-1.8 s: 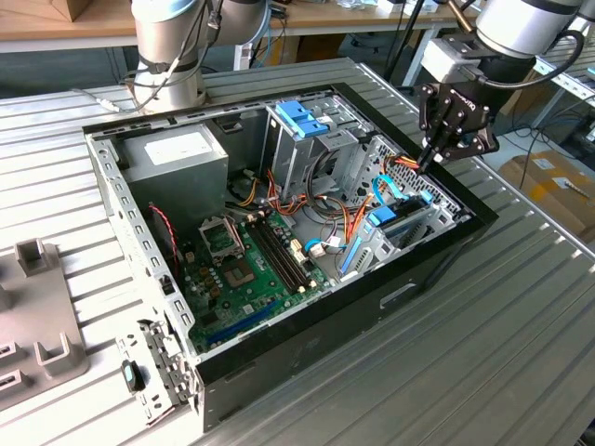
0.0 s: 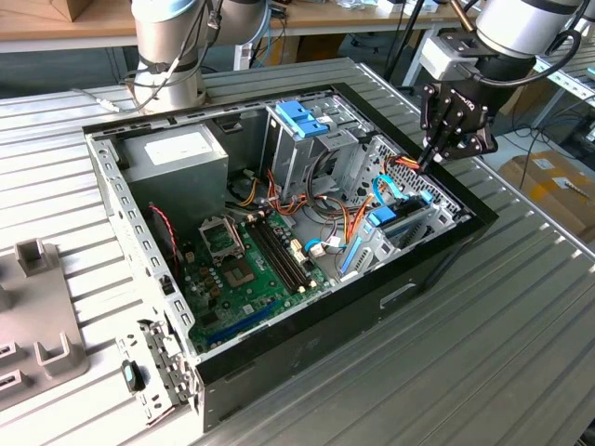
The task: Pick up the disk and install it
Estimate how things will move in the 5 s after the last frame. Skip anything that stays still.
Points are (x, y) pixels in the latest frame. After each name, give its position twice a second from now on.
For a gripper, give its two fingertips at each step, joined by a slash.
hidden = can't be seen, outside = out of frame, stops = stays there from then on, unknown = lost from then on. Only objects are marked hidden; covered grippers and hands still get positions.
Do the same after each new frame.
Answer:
black SATA power connector with coloured wires: (420, 171) (420, 171) (420, 171) (420, 171) (420, 172) (421, 175) (421, 178) (419, 182) (417, 186) (416, 190) (414, 192)
gripper: (427, 162)/(430, 165) (428, 162)/(430, 166) (428, 163)/(430, 166) (428, 163)/(430, 166) (428, 163)/(430, 167) (428, 165)/(430, 169) (429, 168)/(431, 172) (429, 171)/(431, 175) (426, 177)/(428, 180) (423, 180)/(426, 183) (422, 181)/(424, 185)

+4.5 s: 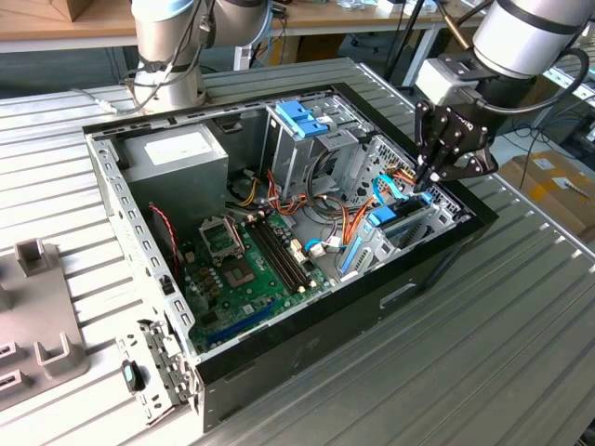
gripper: (423, 180)/(426, 183) (422, 181)/(424, 185) (419, 183)/(422, 186) (419, 183)/(422, 186) (417, 184)/(420, 187) (416, 185)/(419, 188) (415, 186)/(418, 189) stops

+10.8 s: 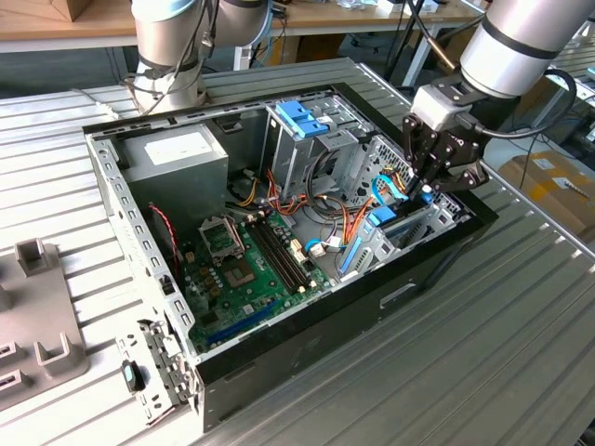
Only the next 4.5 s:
gripper: (414, 190)/(417, 193) (414, 191)/(417, 194) (414, 191)/(417, 194) (410, 186)/(422, 199) (411, 183)/(423, 196) (415, 177)/(427, 190) (413, 177)/(426, 191) (405, 181)/(417, 194) stops

